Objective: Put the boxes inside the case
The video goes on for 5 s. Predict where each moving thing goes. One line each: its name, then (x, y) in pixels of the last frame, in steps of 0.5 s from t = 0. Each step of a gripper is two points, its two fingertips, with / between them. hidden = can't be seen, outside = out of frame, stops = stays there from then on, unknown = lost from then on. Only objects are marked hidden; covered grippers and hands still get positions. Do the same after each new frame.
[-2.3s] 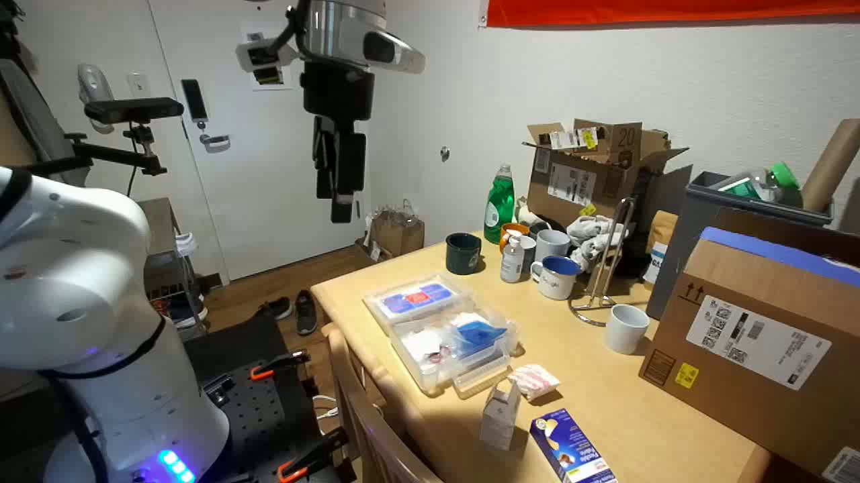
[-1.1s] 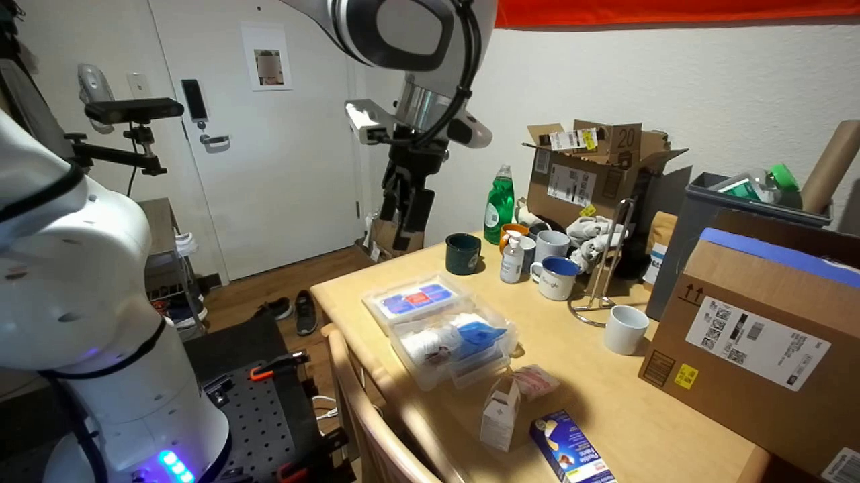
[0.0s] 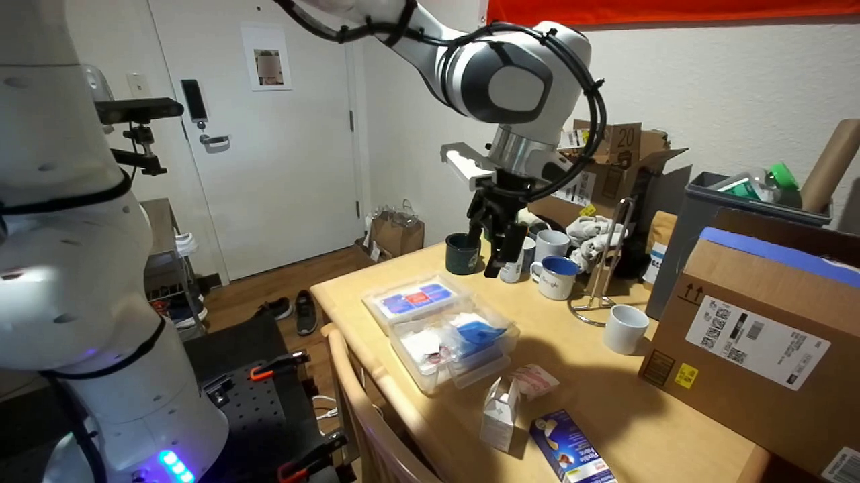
pink and white packet: (533, 381) (533, 381) (533, 381) (533, 381) (533, 381) (533, 381) (532, 378) (530, 363) (522, 328) (514, 293) (506, 279)
gripper: (490, 275)/(471, 247) (512, 279)/(490, 252) (541, 326)/(516, 296) (561, 362)/(533, 328) (556, 384)/(530, 349) (557, 400)/(533, 363) (539, 391)/(528, 373) (550, 369)/(547, 365) (562, 317)/(559, 314) (533, 287)/(531, 284) (507, 283)/(505, 280)

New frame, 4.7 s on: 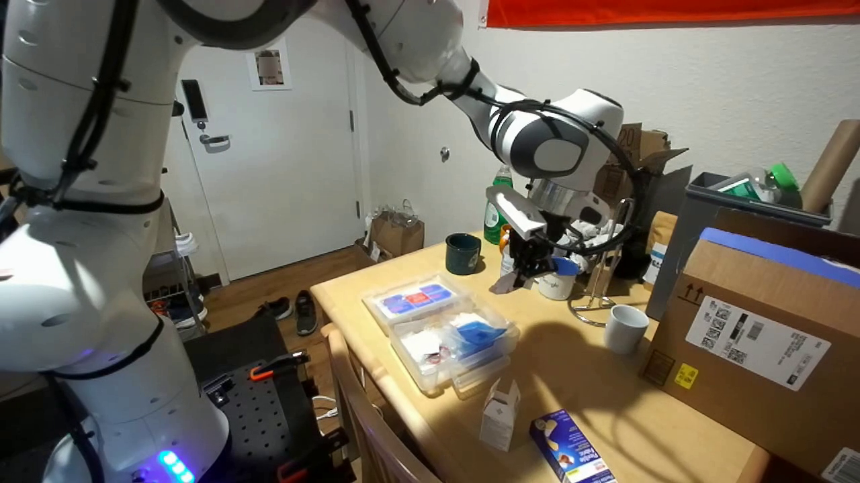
pink and white packet: (508, 280) (505, 278) (508, 278) (489, 283) (472, 297) (466, 311) (465, 312) (468, 316) stops
gripper: (518, 285)/(516, 283) (515, 282)/(513, 279) (517, 283)/(515, 281) (497, 287)/(495, 285) (478, 303)/(477, 300) (475, 317)/(474, 314) (476, 317)/(470, 304) (489, 312)/(472, 285) (503, 308)/(482, 282) (511, 305)/(485, 280) (521, 325)/(497, 294)

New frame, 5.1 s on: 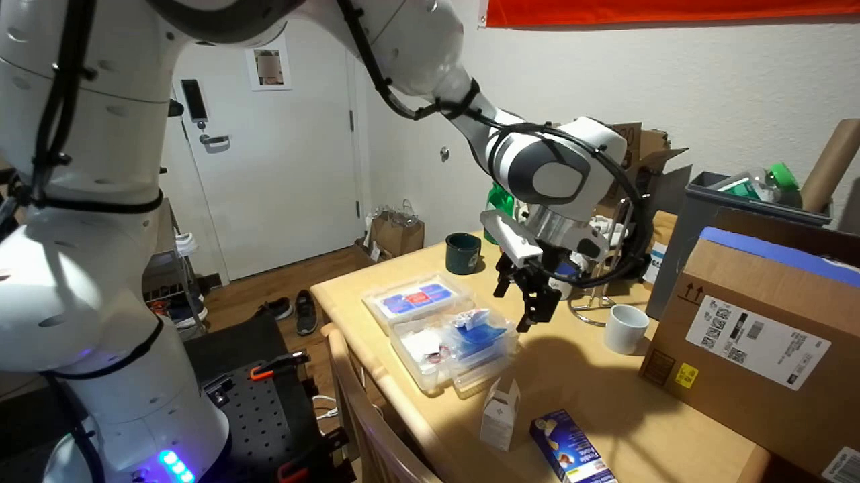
gripper: (522, 329)/(499, 297) (537, 347)/(519, 310) (542, 351)/(523, 314) (565, 380)/(548, 338) (599, 439)/(583, 389) (625, 474)/(608, 419) outside/(610, 441) outside/(604, 434) outside/(596, 430) outside/(578, 440) outside/(567, 444)

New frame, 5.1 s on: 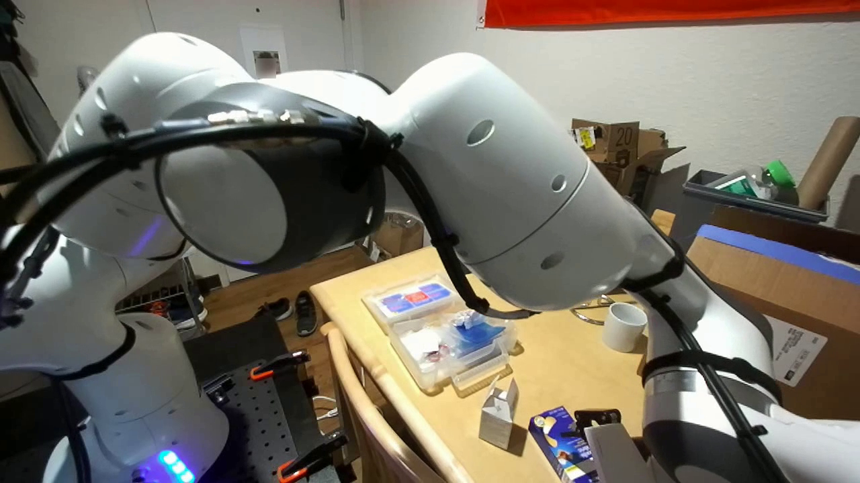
blue bandage box: (571, 452) (568, 449) (566, 447) (564, 437) (562, 428) (562, 427) (562, 427) (562, 427) (562, 427) (562, 423) (562, 418)
gripper: outside/(566, 441) outside/(560, 427) outside/(555, 428) (568, 469)/(560, 442) (584, 445)/(583, 443) (600, 430)/(595, 419) (592, 470)/(576, 422) outside/(568, 428) (587, 479)/(570, 420) (583, 462)/(569, 415) (576, 443)/(571, 429)

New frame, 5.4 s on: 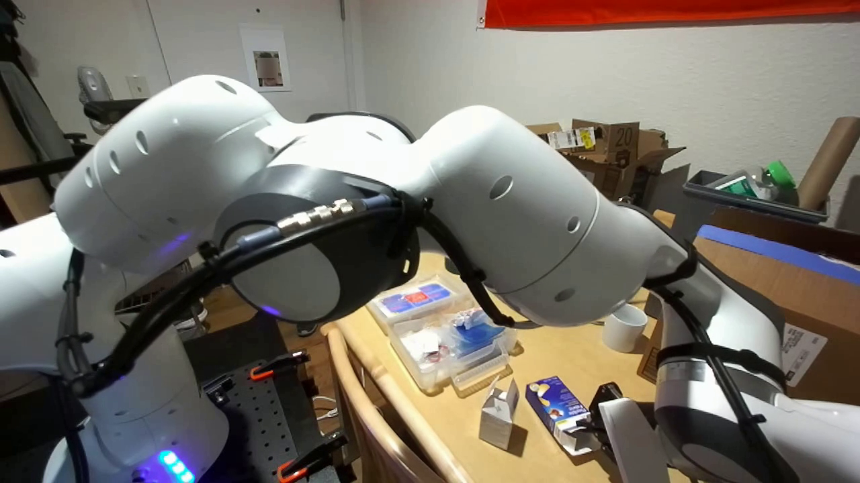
blue bandage box: (562, 415) (565, 401) (567, 387) (567, 378) (570, 380) (570, 380) (570, 380) (569, 380) (570, 382) (575, 385) (578, 382)
gripper: (582, 428)/(581, 426) (597, 404)/(596, 402) (585, 370)/(584, 367) (577, 354)/(576, 352) (575, 338)/(574, 336) (581, 348)/(569, 333) (590, 366)/(560, 329) (588, 380)/(557, 340) (576, 392)/(547, 353) (591, 393)/(563, 356) (595, 395)/(581, 376)

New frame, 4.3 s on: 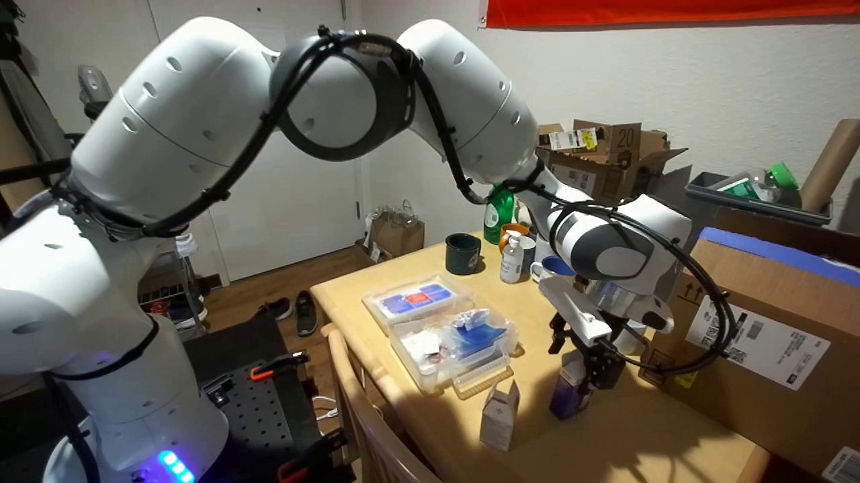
blue bandage box: (574, 386) (576, 383) (580, 382) (584, 370) (570, 349) (541, 331) (521, 322) (520, 321) (502, 306) (484, 291) (468, 282)
gripper: (583, 392)/(554, 355) (593, 394)/(572, 366) (596, 393)/(586, 380) (596, 376)/(593, 373) (587, 353)/(583, 350) (552, 331)/(549, 328) (532, 323)/(529, 320) (532, 323)/(529, 321) (518, 311)/(515, 309) (495, 288)/(493, 287) (477, 282)/(475, 280)

